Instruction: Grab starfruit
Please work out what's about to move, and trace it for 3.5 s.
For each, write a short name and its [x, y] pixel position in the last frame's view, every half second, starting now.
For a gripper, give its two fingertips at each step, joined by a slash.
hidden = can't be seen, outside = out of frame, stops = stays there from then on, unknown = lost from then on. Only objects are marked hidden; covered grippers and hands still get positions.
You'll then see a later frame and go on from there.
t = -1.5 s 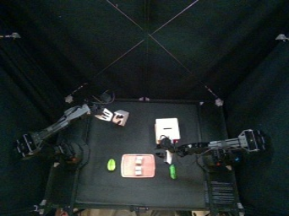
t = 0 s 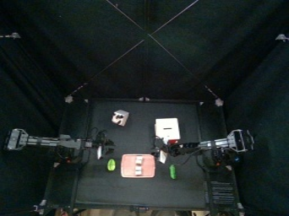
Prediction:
robot's left gripper: [117, 145]/[117, 153] [115, 156]/[114, 164] [110, 163]/[111, 169] [108, 163]/[111, 165] [107, 157]/[111, 159] [107, 161]/[115, 164] [107, 165]/[115, 168] [108, 165]/[116, 168]
robot's right gripper: [149, 155]/[151, 148] [146, 157]/[147, 150] [146, 161]/[147, 153] stops

